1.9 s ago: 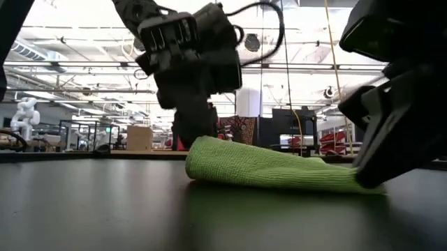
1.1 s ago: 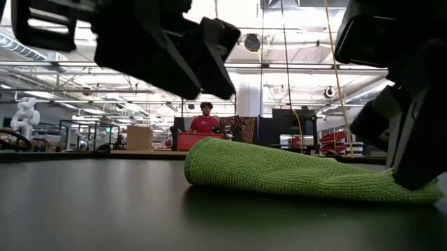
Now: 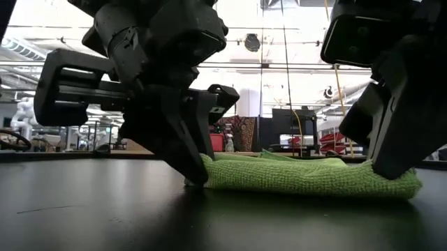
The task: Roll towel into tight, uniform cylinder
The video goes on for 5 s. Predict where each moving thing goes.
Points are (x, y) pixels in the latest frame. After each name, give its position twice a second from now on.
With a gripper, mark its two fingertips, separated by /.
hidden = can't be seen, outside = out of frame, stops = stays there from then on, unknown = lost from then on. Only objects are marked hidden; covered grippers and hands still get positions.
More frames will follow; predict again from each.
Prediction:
green towel: (306, 176) (297, 169) (283, 162) (284, 161) (284, 160) (278, 160) (271, 163) (268, 167) (274, 164) (284, 159) (296, 159)
left gripper: (201, 185)/(212, 172) (184, 176)/(193, 169) (203, 156)/(198, 159) (212, 157)/(205, 160) (218, 153)/(211, 158) (221, 153)/(214, 158) (220, 154)/(214, 159) (221, 149)/(215, 154) (223, 117)/(224, 123) (217, 96)/(235, 99) (196, 129)/(234, 119)
right gripper: (386, 178)/(370, 167) (331, 116)/(327, 112) (381, 91)/(336, 97) (378, 113)/(336, 107) (367, 119)/(328, 103) (370, 158)/(328, 135) (333, 173)/(312, 150) (332, 185)/(317, 166) (339, 182)/(332, 166) (349, 168)/(345, 155) (357, 154)/(353, 141)

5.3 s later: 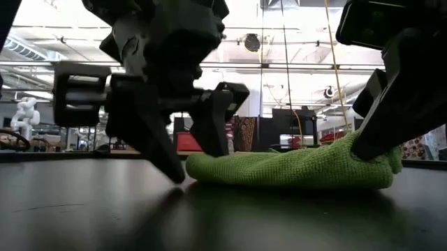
green towel: (300, 165) (293, 162) (285, 160) (282, 160) (278, 161) (271, 163) (293, 163) (318, 162) (332, 160) (335, 166) (327, 167)
left gripper: (180, 183)/(223, 162) (188, 173)/(212, 162) (196, 163)/(202, 160) (210, 150)/(205, 153) (219, 141)/(211, 148) (230, 142)/(220, 145) (240, 107)/(245, 107) (228, 95)/(264, 95) (208, 158)/(257, 146) (226, 188)/(237, 171) (226, 181)/(233, 172)
right gripper: (359, 157)/(355, 143) (368, 144)/(361, 131) (384, 124)/(363, 117) (396, 120)/(344, 116) (369, 166)/(331, 144) (353, 182)/(339, 161) (389, 184)/(380, 166) (420, 170)/(406, 154) (416, 147)/(403, 135) (415, 154)/(402, 141) (412, 160)/(398, 145)

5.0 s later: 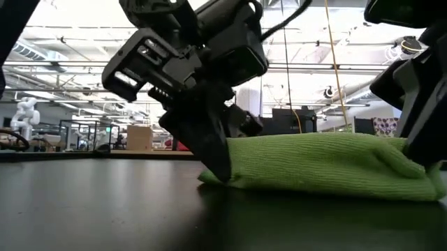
green towel: (327, 167) (312, 161) (297, 155) (288, 158) (271, 167) (289, 167) (307, 169) (314, 170) stops
left gripper: (226, 181)/(233, 172) (220, 166)/(225, 163) (214, 151)/(217, 155) (214, 149)/(217, 153) (193, 174)/(202, 167) (190, 172)/(202, 165) (179, 176)/(196, 164) (174, 134)/(201, 129) (175, 129)/(208, 123) (175, 173)/(209, 152) (180, 190)/(206, 168)
right gripper: (412, 160)/(398, 145) (396, 152)/(366, 135) (379, 143)/(334, 125) (383, 192)/(351, 148) (344, 193)/(344, 167) (364, 191)/(358, 170) (398, 193)/(383, 173) (414, 194)/(396, 174) (411, 193)/(393, 174) (407, 192)/(390, 173) (402, 188)/(387, 170)

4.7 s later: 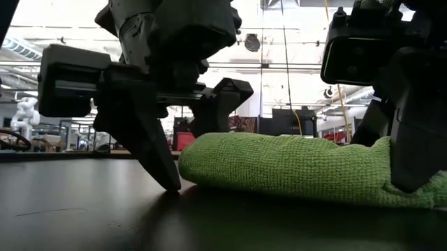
green towel: (314, 171) (310, 168) (307, 164) (311, 164) (310, 161) (304, 161) (302, 162) (306, 162) (307, 162) (316, 167) (303, 167)
left gripper: (175, 190)/(210, 164) (184, 189)/(203, 170) (183, 184)/(195, 172) (184, 181)/(193, 172) (192, 171)/(201, 165) (201, 166)/(208, 162) (196, 147)/(210, 149) (182, 117)/(208, 130) (193, 89)/(234, 93) (196, 155)/(237, 143) (195, 175)/(212, 163)
right gripper: (405, 192)/(388, 173) (401, 186)/(386, 168) (386, 117)/(358, 132) (437, 85)/(369, 102) (413, 141)/(357, 130) (405, 170)/(360, 148) (409, 178)/(375, 155) (417, 175)/(396, 157) (417, 173)/(401, 158) (410, 167)/(394, 152) (383, 164)/(371, 149)

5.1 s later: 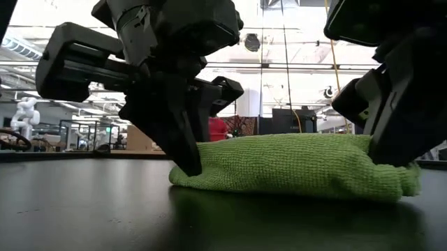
green towel: (299, 167) (285, 164) (288, 155) (279, 153) (275, 156) (274, 158) (271, 159) (276, 160) (288, 160) (288, 159) (279, 155)
left gripper: (195, 176)/(206, 165) (186, 174)/(196, 165) (189, 173)/(198, 165) (193, 169)/(200, 162) (191, 169)/(198, 162) (192, 167)/(200, 162) (194, 166)/(201, 161) (199, 163)/(205, 158) (208, 156)/(212, 153) (202, 138)/(214, 141) (181, 100)/(203, 120)
right gripper: (377, 163)/(366, 149) (364, 153)/(354, 137) (413, 102)/(351, 110) (367, 119)/(324, 98) (367, 149)/(321, 122) (372, 164)/(319, 136) (342, 175)/(322, 151) (331, 179)/(331, 159) (344, 175)/(345, 156) (341, 168)/(345, 152) (327, 156)/(334, 145)

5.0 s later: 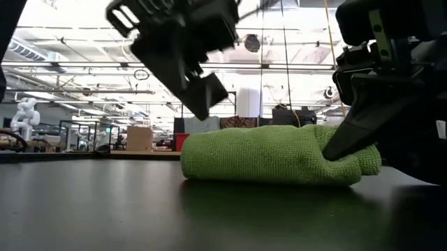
green towel: (279, 155) (279, 155) (287, 160) (289, 157) (273, 151) (261, 150) (252, 154) (244, 157) stops
left gripper: (181, 100)/(203, 120) (207, 94)/(240, 90) (209, 177)/(232, 154) (216, 173)/(223, 160) (203, 157)/(212, 150) (209, 142)/(216, 140) (199, 153)/(207, 148) (191, 160)/(200, 154) (193, 157)/(202, 152) (195, 153)/(204, 150) (194, 149)/(204, 146)
right gripper: (327, 156)/(334, 145) (325, 155)/(333, 144) (326, 155)/(334, 143) (341, 142)/(343, 137) (375, 99)/(360, 116) (319, 84)/(319, 78) (320, 121)/(312, 106) (320, 152)/(308, 132) (314, 161)/(309, 144) (309, 170)/(311, 157) (306, 173)/(311, 161)

